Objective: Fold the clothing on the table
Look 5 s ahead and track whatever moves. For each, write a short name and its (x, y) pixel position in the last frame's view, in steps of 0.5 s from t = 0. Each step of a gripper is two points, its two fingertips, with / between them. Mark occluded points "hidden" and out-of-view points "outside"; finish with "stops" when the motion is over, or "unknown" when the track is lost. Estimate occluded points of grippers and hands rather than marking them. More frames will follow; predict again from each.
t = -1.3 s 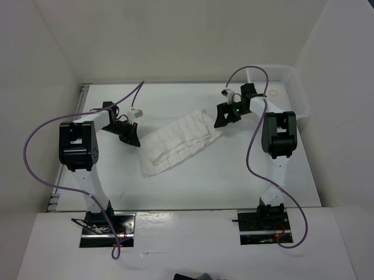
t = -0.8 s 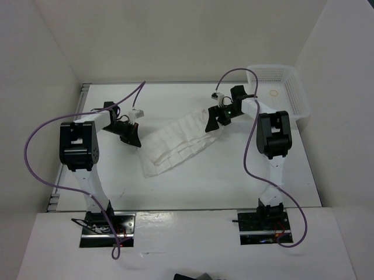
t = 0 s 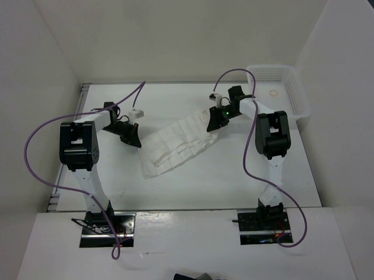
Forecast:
white pleated skirt: (177, 143) (177, 144) (176, 145) (173, 147) (168, 152) (161, 159) (156, 160) (153, 159) stops
robot's left gripper: (141, 146)/(141, 146) (141, 147)/(141, 147) (141, 147)/(141, 147) (141, 147)/(141, 147) (142, 147)/(142, 147) (142, 147)/(142, 147) (143, 147)/(143, 147) (143, 148)/(143, 148) (123, 135)/(133, 139) (115, 109)/(129, 119) (138, 137)/(149, 144)
robot's right gripper: (207, 131)/(210, 129) (204, 133)/(207, 132) (206, 133)/(206, 133) (187, 131)/(188, 131) (170, 136)/(170, 136) (155, 150)/(155, 150) (146, 153)/(146, 152) (129, 170)/(135, 154) (166, 131)/(178, 112) (224, 118)/(244, 106) (232, 128)/(251, 117)

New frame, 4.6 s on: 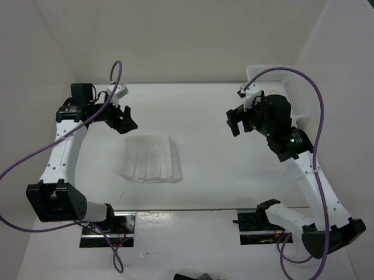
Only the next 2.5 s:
robot's left gripper: (125, 115)/(137, 126) (139, 138)/(151, 144) (148, 146)/(161, 152) (142, 122)/(157, 131) (87, 132)/(110, 133) (81, 141)/(103, 140)
robot's right gripper: (228, 120)/(247, 108) (232, 129)/(251, 118) (233, 130)/(252, 119) (235, 130)/(254, 119) (259, 122)/(281, 122) (267, 123)/(291, 124)

